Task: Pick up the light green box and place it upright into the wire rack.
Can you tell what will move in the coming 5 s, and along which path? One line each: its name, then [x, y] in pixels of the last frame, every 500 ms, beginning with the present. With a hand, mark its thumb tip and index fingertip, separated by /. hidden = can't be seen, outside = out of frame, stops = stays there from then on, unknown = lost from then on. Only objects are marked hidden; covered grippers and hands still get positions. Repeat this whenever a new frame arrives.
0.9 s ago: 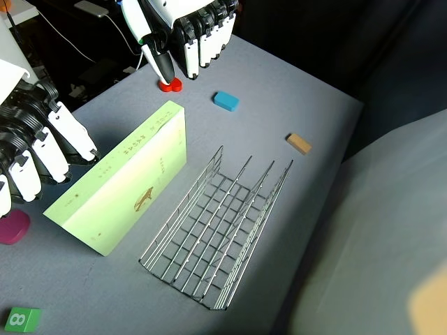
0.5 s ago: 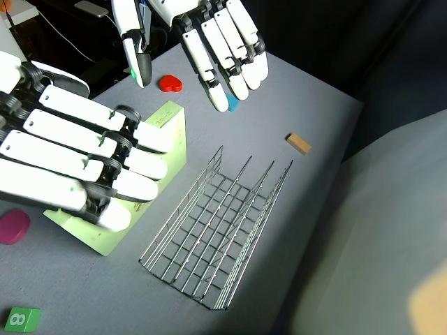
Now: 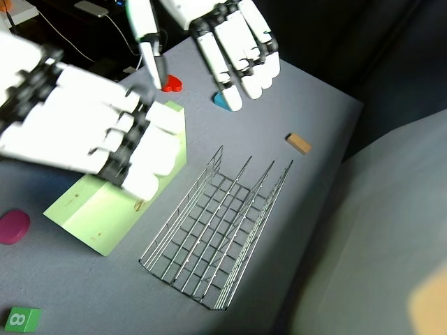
light green box: [126, 177] [126, 177] [126, 177] [125, 177] [122, 177] [118, 173] [121, 154] [147, 156] [174, 171] [189, 181] [196, 196]
left robot hand: [105, 112]/[180, 124] [126, 119]/[193, 138] [132, 124]/[196, 143] [135, 130]/[194, 148] [130, 140]/[173, 152] [122, 139]/[160, 150] [119, 113]/[169, 127] [149, 114]/[203, 126] [184, 136]/[230, 141] [197, 152]/[238, 153] [198, 170]/[237, 174]
right robot hand: [161, 87]/[236, 108] [192, 82]/[263, 98] [203, 75]/[270, 91] [212, 70]/[275, 85] [213, 69]/[277, 84] [213, 69]/[277, 84] [214, 69]/[277, 83] [215, 68]/[277, 83] [215, 68]/[277, 82] [215, 68]/[276, 82] [212, 68]/[273, 84]

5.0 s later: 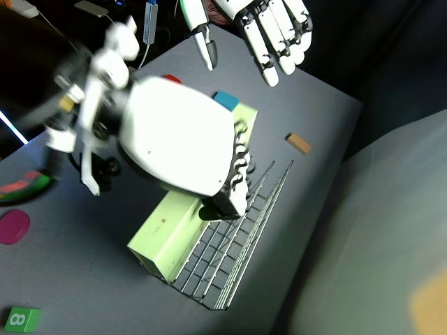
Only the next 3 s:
light green box: [196, 196] [196, 203] stops
left robot hand: [198, 170]/[237, 174] [196, 180]/[232, 186] [194, 184]/[230, 191] [189, 176]/[247, 186] [163, 163]/[235, 178] [107, 145]/[171, 173] [63, 136]/[112, 176]
right robot hand: [212, 68]/[273, 84] [212, 68]/[273, 84] [212, 68]/[273, 84] [207, 69]/[270, 85] [198, 70]/[262, 88] [185, 74]/[240, 87] [177, 77]/[216, 77]

